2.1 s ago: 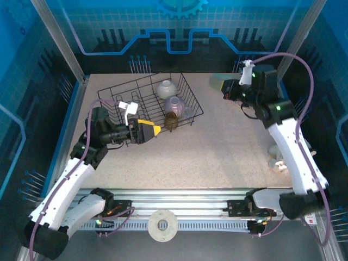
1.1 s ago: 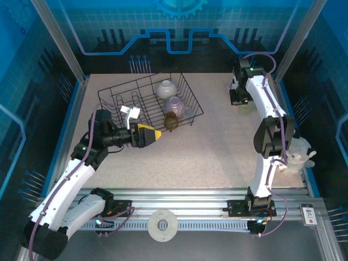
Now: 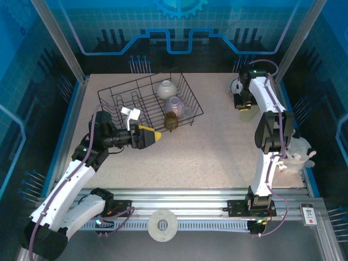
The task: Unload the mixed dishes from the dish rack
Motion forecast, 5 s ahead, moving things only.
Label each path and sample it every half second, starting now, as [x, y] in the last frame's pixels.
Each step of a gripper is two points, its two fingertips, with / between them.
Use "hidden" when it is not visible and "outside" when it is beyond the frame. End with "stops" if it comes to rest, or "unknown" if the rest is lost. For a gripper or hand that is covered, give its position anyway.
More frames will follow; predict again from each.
robot's left gripper: [154, 131]/[161, 135] [154, 131]/[161, 135] [154, 131]/[160, 135] [153, 132]/[161, 133] [152, 128]/[161, 128] [152, 124]/[163, 122] [162, 119]/[177, 118] [166, 119]/[183, 123] [164, 116]/[179, 120] [162, 115]/[175, 118] [164, 116]/[175, 118]
robot's right gripper: [242, 110]/[242, 110] [240, 111]/[244, 111] [243, 102]/[252, 102] [242, 97]/[258, 97] [239, 107]/[262, 107] [232, 124]/[251, 122] [228, 139]/[244, 136] [226, 148]/[240, 144] [225, 152]/[238, 149] [224, 155]/[237, 152] [224, 156]/[236, 153]

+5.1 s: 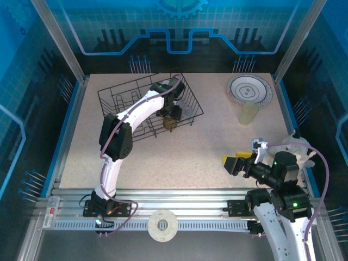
amber cup: [170, 121] [170, 120] [169, 119] [169, 115] [168, 108] [172, 112] [177, 119] [182, 123] [186, 125] stops
robot's left gripper: [164, 116]/[175, 118] [163, 116]/[175, 118] [164, 116]/[174, 118] [162, 111]/[172, 112] [160, 104]/[169, 103] [162, 108]/[169, 105] [169, 118]/[173, 114] [173, 122]/[175, 117] [179, 123]/[180, 118] stops
robot's right gripper: [224, 156]/[236, 154] [223, 157]/[235, 154] [223, 156]/[235, 154] [223, 156]/[235, 154] [222, 154]/[234, 152] [217, 140]/[227, 139] [202, 127]/[209, 126] [189, 127]/[192, 123] stops

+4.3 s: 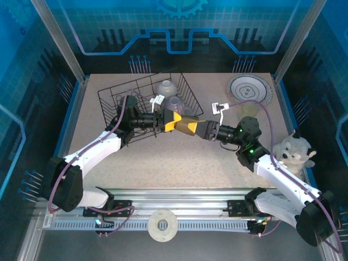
amber cup: [186, 125] [188, 125] [189, 125] [195, 122] [220, 107] [234, 98] [232, 101] [232, 106] [231, 111] stops
robot's left gripper: [179, 123]/[181, 119] [180, 122]/[181, 118] [181, 122]/[181, 118] [179, 125]/[180, 118] [161, 126]/[166, 133] [150, 138]/[159, 147] [148, 136]/[159, 146] [149, 137]/[159, 147] stops
robot's right gripper: [189, 125]/[190, 124] [190, 125]/[190, 125] [190, 125]/[190, 125] [197, 123]/[197, 123] [229, 98]/[229, 98] [227, 100]/[228, 100] [225, 104]/[225, 104] [223, 111]/[224, 111] stops

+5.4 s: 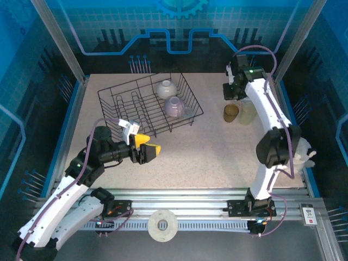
clear glass cup: [187, 114] [187, 114] [187, 114] hidden hidden hidden hidden [187, 114] [185, 114] [183, 114] [179, 111]
robot's left gripper: [150, 138]/[160, 147] [156, 135]/[169, 140] [168, 119]/[186, 122] [176, 112]/[194, 116] [178, 111]/[194, 114] [179, 110]/[194, 113] [177, 112]/[189, 113] [175, 115]/[189, 114] [176, 117]/[187, 115] [174, 115]/[185, 114] [172, 107]/[183, 106]
robot's right gripper: [228, 97]/[233, 96] [225, 107]/[240, 106] [218, 128]/[236, 125] [219, 141]/[236, 138] [219, 147]/[235, 144] [218, 149]/[233, 147] [217, 150]/[232, 148] [217, 151]/[231, 149] [216, 150]/[230, 148] [215, 149]/[229, 147] [214, 148]/[228, 147]

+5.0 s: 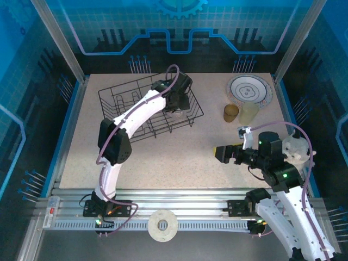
clear glass cup: [179, 111] [177, 114] [174, 116] [174, 120] [178, 124] [180, 125] [181, 125] [181, 125] [182, 125] [182, 125] [185, 122]
robot's left gripper: [172, 108]/[183, 106] [166, 102]/[177, 98] [163, 108]/[171, 102] [169, 119]/[174, 111] [174, 124]/[177, 116] [177, 123]/[180, 115] [179, 124]/[180, 116] stops
robot's right gripper: [214, 148]/[228, 147] [211, 145]/[223, 143] [199, 136]/[209, 133] [186, 133]/[193, 128] [179, 132]/[185, 128] [178, 129]/[181, 126] [177, 127]/[179, 126] [178, 127]/[180, 127] [181, 127]/[182, 127] [184, 126]/[185, 126] [185, 125]/[185, 125]

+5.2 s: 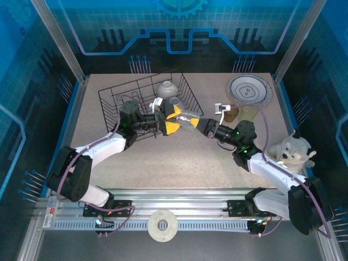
clear glass cup: [188, 120] [222, 109] [237, 123] [237, 125] stops
robot's left gripper: [179, 125]/[181, 112] [166, 120]/[171, 118] [152, 134]/[163, 137] [151, 135]/[162, 139] [151, 136]/[161, 140] [150, 136]/[161, 139] [149, 135]/[160, 138] [147, 136]/[159, 137] [143, 149]/[152, 141] [139, 148]/[146, 138] [138, 144]/[142, 133]
robot's right gripper: [192, 120]/[192, 120] [223, 109]/[223, 109] [236, 126]/[236, 126] [237, 126]/[237, 126] [233, 125]/[234, 125] [231, 125]/[232, 125] [230, 126]/[234, 125] [230, 113]/[239, 113] [197, 110]/[211, 107] [187, 108]/[199, 105] [189, 106]/[199, 104]

